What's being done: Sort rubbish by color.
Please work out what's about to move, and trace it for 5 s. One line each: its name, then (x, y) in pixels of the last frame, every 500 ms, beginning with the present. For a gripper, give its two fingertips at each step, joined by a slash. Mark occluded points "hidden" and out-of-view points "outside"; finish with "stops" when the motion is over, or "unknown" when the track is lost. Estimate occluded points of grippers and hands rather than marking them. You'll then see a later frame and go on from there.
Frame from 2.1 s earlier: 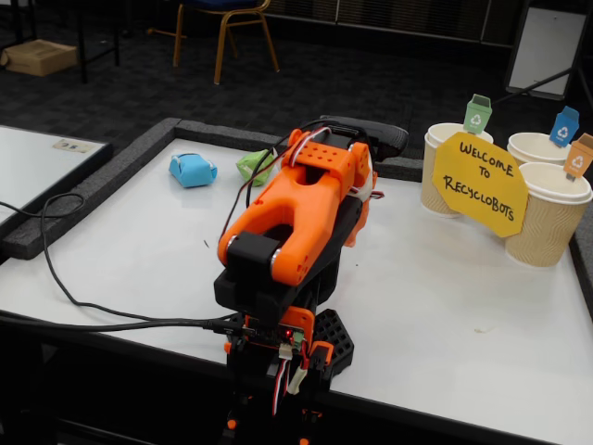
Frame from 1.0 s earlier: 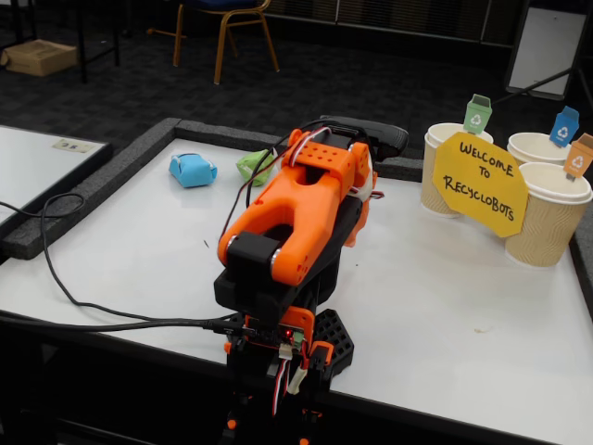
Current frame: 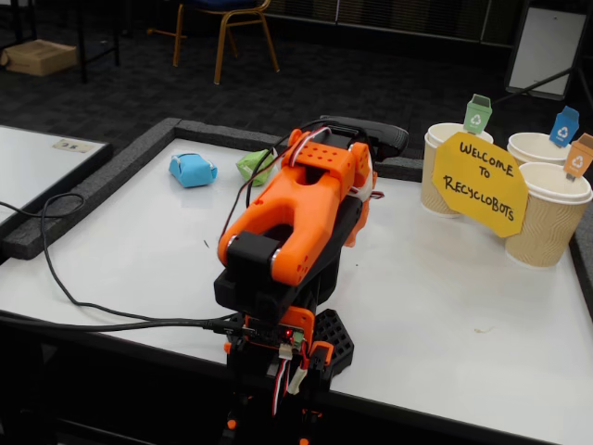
gripper: (352, 244)/(352, 243) (352, 244)/(352, 243) (352, 244)/(352, 243) (352, 244)/(352, 243) (352, 244)/(352, 243) (352, 244)/(352, 243) (349, 243)/(349, 243) (348, 224)/(348, 224) (344, 133)/(344, 133) (330, 73)/(330, 73) (290, 95)/(290, 95)

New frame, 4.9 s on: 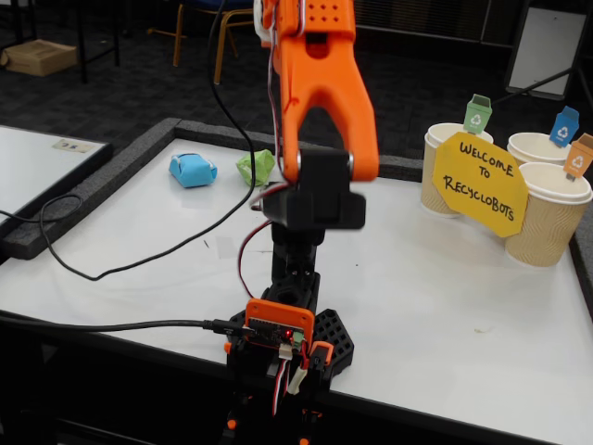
gripper: (293, 89)/(293, 88) (292, 112)/(292, 112) (292, 115)/(292, 115) (278, 139)/(278, 139) (296, 150)/(296, 150) (296, 146)/(296, 146) (297, 147)/(304, 143) (297, 176)/(318, 164) (298, 186)/(320, 173) (304, 191)/(325, 177) (305, 186)/(310, 182)

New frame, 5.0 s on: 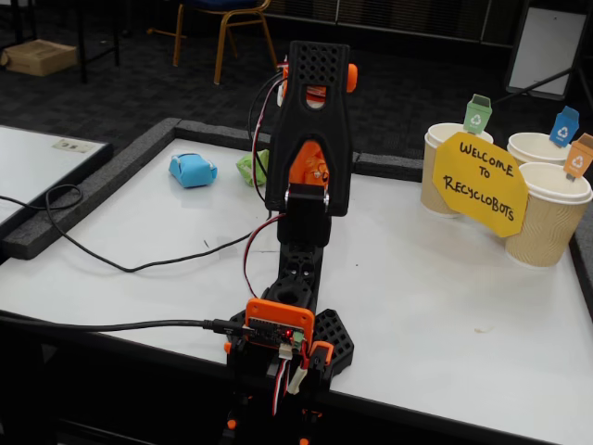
orange paper ball: (314, 172) (314, 172) hidden hidden (382, 100) (415, 115) (436, 128) (443, 119) (482, 119) (529, 122) (568, 123)
gripper: (305, 186)/(310, 182) (304, 184)/(308, 181) (295, 134)/(297, 129) (309, 128)/(311, 121) (357, 113)/(358, 105) (401, 132)/(403, 124) (428, 147)/(430, 139) (430, 140)/(433, 131) (457, 113)/(459, 105) (510, 129)/(513, 123) (555, 139)/(559, 132)

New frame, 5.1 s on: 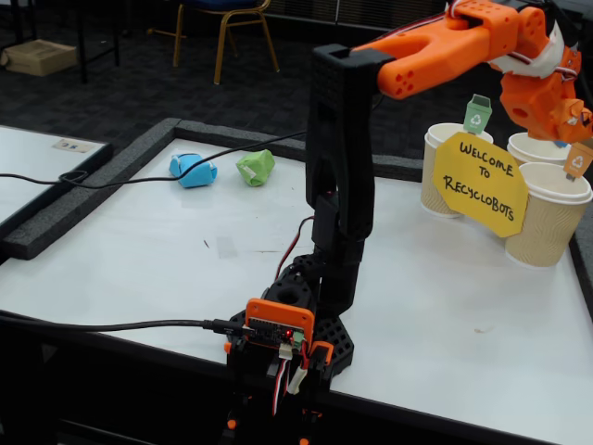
gripper: (558, 138)/(562, 131) (565, 145)/(573, 134) (565, 146)/(577, 128) (543, 127)/(543, 127) (391, 98)/(391, 97) (343, 149)/(343, 149) (347, 188)/(347, 188) (291, 191)/(291, 190) (253, 176)/(253, 176) (246, 121)/(246, 120) (233, 132)/(233, 132)

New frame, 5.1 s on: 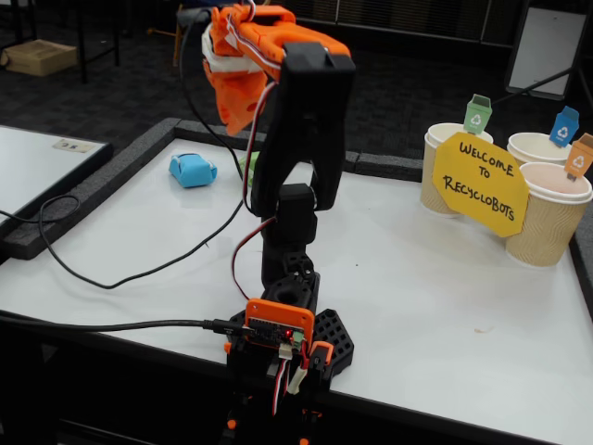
green paper ball: (256, 168) (256, 168) (256, 168) (256, 168) (256, 168) (265, 167) (274, 167) (283, 167) hidden hidden (373, 83)
gripper: (232, 134)/(232, 133) (281, 143)/(279, 139) (258, 144)/(256, 142) (258, 142)/(252, 138) (262, 162)/(248, 157) (271, 158)/(244, 148) (277, 175)/(263, 169) (298, 171)/(295, 169) (313, 123)/(310, 120) (340, 98)/(337, 93) (358, 94)/(357, 89)

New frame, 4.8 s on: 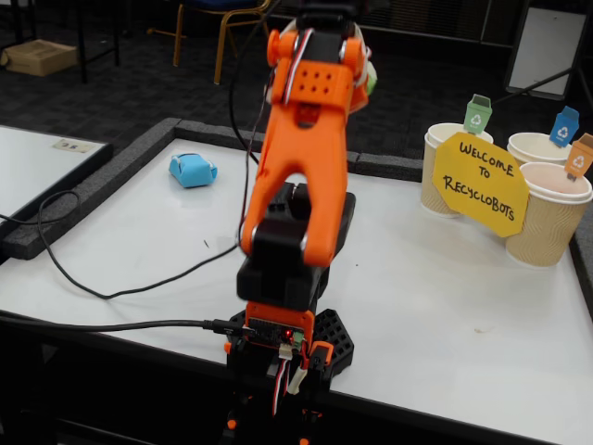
green paper ball: (361, 80) (391, 89) (422, 98) (446, 105) (451, 101) (455, 97) (458, 94) hidden hidden hidden hidden
gripper: (349, 94)/(347, 89) (380, 95)/(380, 90) (401, 106)/(402, 101) (446, 120)/(447, 115) (460, 89)/(461, 84) (463, 96)/(464, 89) (467, 89)/(470, 75) (461, 96)/(464, 85) (438, 76)/(438, 76) (397, 96)/(397, 96) (304, 141)/(304, 141)

